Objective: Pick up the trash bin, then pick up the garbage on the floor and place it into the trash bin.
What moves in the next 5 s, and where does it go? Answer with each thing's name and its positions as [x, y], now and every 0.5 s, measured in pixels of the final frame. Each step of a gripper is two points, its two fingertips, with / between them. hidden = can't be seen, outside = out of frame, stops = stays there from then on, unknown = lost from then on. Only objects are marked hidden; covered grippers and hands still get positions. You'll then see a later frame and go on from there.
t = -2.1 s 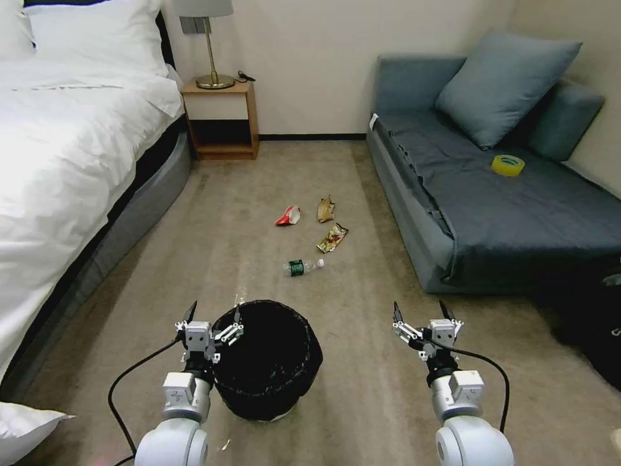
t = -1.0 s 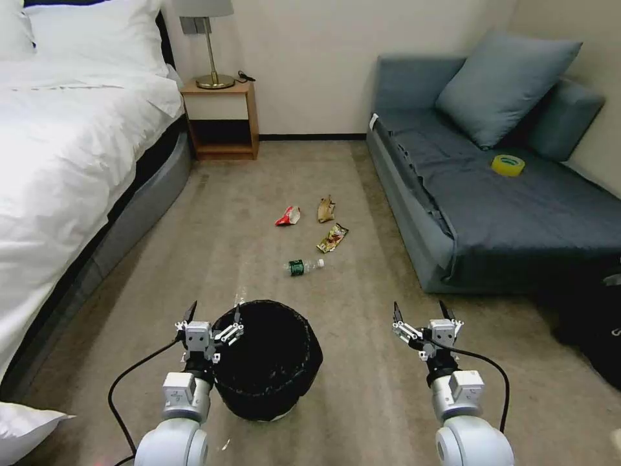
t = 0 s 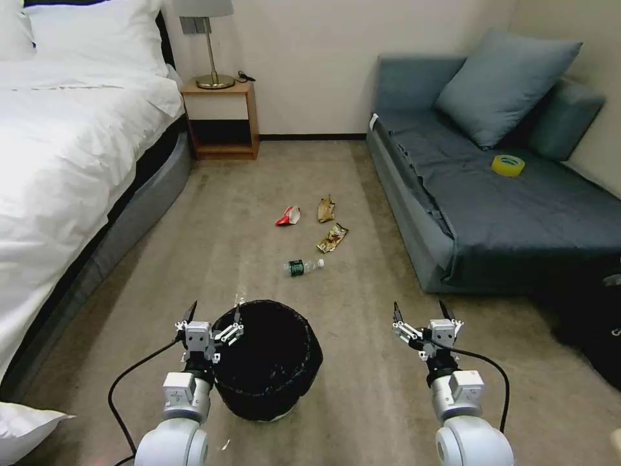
robot's left gripper: [195, 308]/[239, 309] [195, 308]/[239, 309] [195, 308]/[239, 309] [195, 308]/[239, 309] [178, 289]/[223, 286] [172, 285]/[218, 280] [175, 308]/[220, 299] [184, 343]/[226, 331] [194, 349]/[233, 336] [204, 355]/[241, 343] [209, 356]/[237, 347]
robot's right gripper: [441, 305]/[397, 306] [441, 305]/[397, 306] [441, 305]/[397, 306] [442, 304]/[397, 305] [463, 283]/[413, 275] stops

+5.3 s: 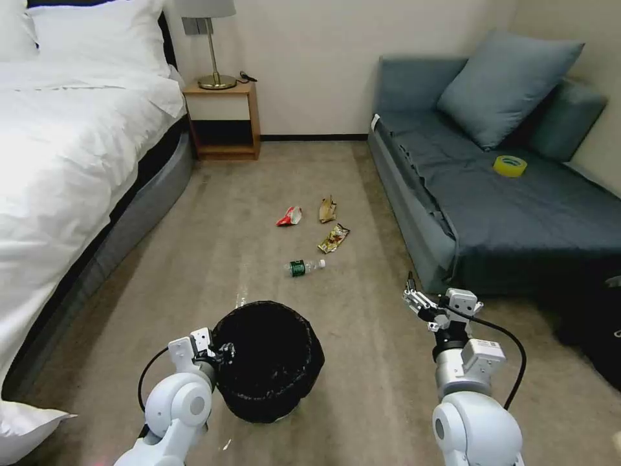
black-lined trash bin: [267, 361] [260, 351] [245, 342] [226, 336] [221, 333] [217, 329] [214, 326] [213, 322] [212, 321] [212, 327] [200, 328]
plastic bottle with green label: [305, 267] [303, 267] [303, 267] [302, 270] [302, 279] [301, 310] [301, 346] [300, 375] stops
gold snack wrapper: [334, 238] [333, 238] [333, 238] [333, 241] [334, 248] [336, 272] [338, 299] [340, 320] stops
robot's left gripper: [218, 355]/[233, 350] [223, 354]/[224, 354] [188, 327]/[189, 326] [171, 332]/[172, 331] [168, 328]/[169, 328] [157, 324]/[159, 324] [157, 322]/[158, 322] [160, 319]/[161, 318] [160, 318]/[161, 317] [160, 323]/[161, 322] [148, 327]/[149, 326]
robot's right gripper: [460, 284]/[412, 276] [464, 283]/[415, 275] [471, 274]/[423, 261] [467, 267]/[419, 256] [461, 267]/[414, 258] [455, 266]/[408, 257] [451, 264]/[405, 257] [446, 258]/[399, 254] [396, 245]/[354, 250] [349, 279]/[317, 294] [322, 315]/[311, 347]

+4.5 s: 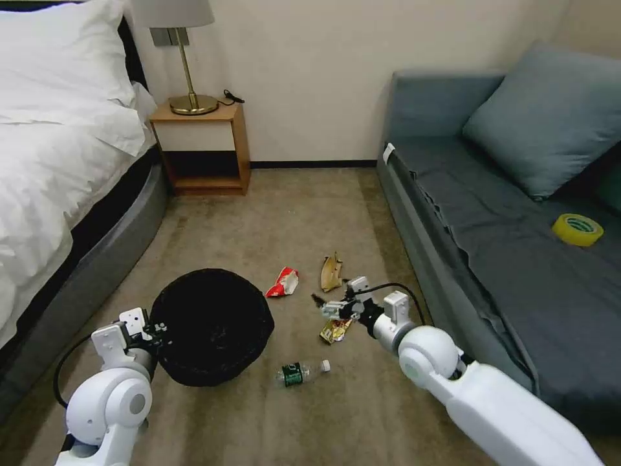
black-lined trash bin: [212, 327] [200, 328] [187, 327] [182, 326] [181, 326] [181, 327] [181, 327] [181, 326] [191, 330] [208, 332] [204, 332]
plastic bottle with green label: [301, 373] [301, 373] [301, 373] [301, 373] [300, 373] [299, 373] [299, 370] [300, 366] [313, 292] [201, 281] [191, 298]
robot's left gripper: [160, 323]/[161, 322] [148, 327]/[149, 326] [136, 328]/[137, 328] [123, 328]/[124, 327] [124, 329]/[126, 329] [124, 330]/[125, 329] [125, 329]/[126, 329] [126, 329]/[127, 328] [138, 332]/[139, 331] [154, 332]/[155, 331] [152, 330]/[153, 330]
robot's right gripper: [349, 279]/[317, 294] [322, 315]/[311, 347] [312, 337]/[307, 372] [298, 348]/[300, 382] [304, 356]/[307, 390] [304, 358]/[307, 390] [304, 353]/[306, 376] [303, 360]/[303, 369] [319, 288]/[316, 295] [228, 282]/[222, 290] [210, 303]/[196, 322]

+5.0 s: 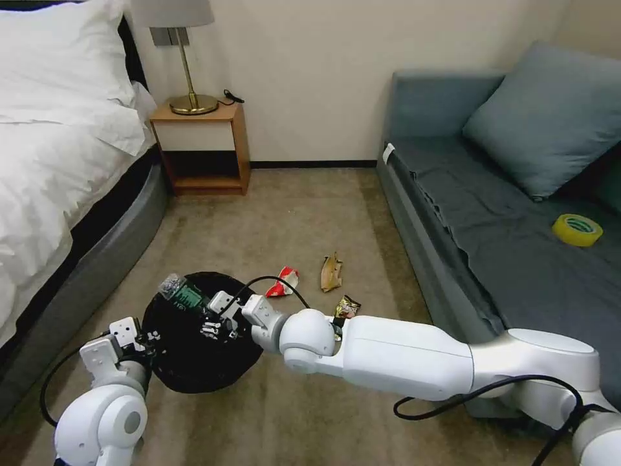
black-lined trash bin: [204, 332] [204, 329] [203, 326] [198, 323] [192, 321] [190, 320] [187, 321] [183, 322] [180, 324] stops
plastic bottle with green label: [191, 298] [211, 340] [213, 338] [209, 335] [204, 334] [203, 333] [201, 333] [197, 334] [195, 335] stops
gold snack wrapper: [340, 320] [340, 320] [340, 320] [340, 320] [341, 334] [344, 367] [346, 377] [346, 382] stops
robot's left gripper: [152, 330]/[153, 330] [150, 328]/[151, 328] [152, 326]/[153, 325] [140, 324]/[141, 323] [138, 321]/[139, 321] [136, 322]/[137, 322] [134, 323]/[135, 322] [133, 327]/[134, 326] [127, 330]/[128, 329] stops
robot's right gripper: [210, 303]/[196, 322] [236, 258]/[205, 291] [380, 184]/[335, 201] [438, 246]/[384, 250] [423, 256]/[371, 261] [416, 255]/[365, 261] [389, 259]/[345, 262] [365, 305]/[329, 308] [366, 342]/[333, 348] [350, 357]/[319, 365] [363, 360]/[335, 368]

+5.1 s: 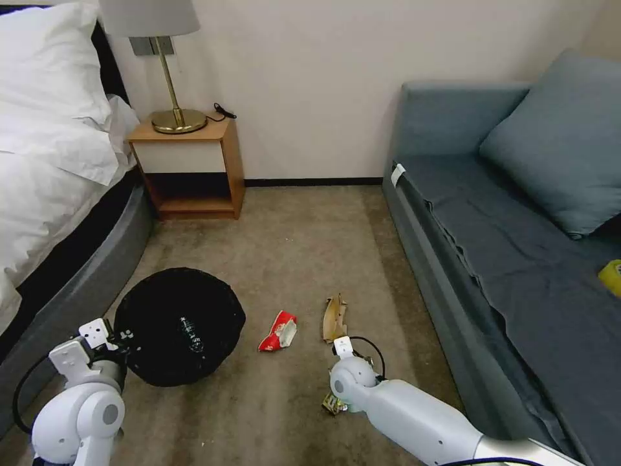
gold snack wrapper: [346, 382] [351, 384] [355, 385] [361, 386] [369, 387] stops
robot's left gripper: [126, 330]/[127, 329] [125, 331]/[127, 330] [127, 329]/[128, 329] [128, 329]/[129, 328] [129, 328]/[130, 327] [131, 327]/[132, 326] [131, 322]/[132, 321] [134, 322]/[136, 321] stops
robot's right gripper: [366, 361]/[338, 369] [364, 364]/[337, 372] [366, 367]/[339, 375] [368, 370]/[355, 375] [375, 375]/[375, 375] [371, 364]/[371, 364] [355, 346]/[350, 354] [370, 341]/[374, 372] [374, 348]/[383, 384] [376, 359]/[386, 395] [378, 360]/[388, 395]

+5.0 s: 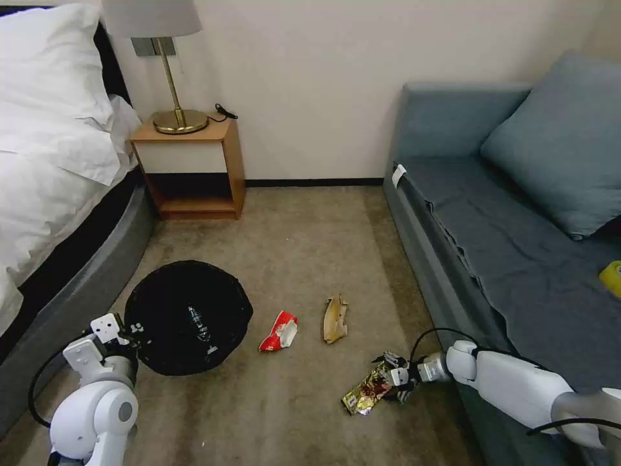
black-lined trash bin: [187, 318] [187, 317] [188, 316] [189, 315] [191, 315] [192, 315] [192, 315] [192, 316] [194, 316] [199, 316] [209, 317]
plastic bottle with green label: [201, 328] [201, 327] [201, 326] [202, 325] [204, 325] [205, 325] [205, 325] [205, 325] [206, 325] [211, 326] [222, 328]
gold snack wrapper: [370, 387] [365, 387] [362, 386] [364, 384] [366, 383] [365, 380] [360, 375] [355, 370] [353, 352] [319, 330] [239, 304]
robot's left gripper: [136, 322]/[137, 321] [136, 321]/[137, 321] [136, 321]/[137, 320] [138, 318]/[139, 318] [141, 317]/[142, 317] [140, 319]/[141, 318] [140, 319]/[141, 319] [140, 319]/[141, 318] [141, 318]/[142, 318] [148, 320]/[149, 320] [163, 320]/[165, 320]
robot's right gripper: [378, 360]/[388, 395] [376, 360]/[385, 394] [372, 358]/[382, 392] [372, 355]/[383, 389] [375, 348]/[385, 381] [369, 353]/[380, 387] [364, 360]/[373, 386] [365, 370]/[368, 378] [362, 367]/[363, 367] [347, 296]/[347, 296] [234, 256]/[234, 257]

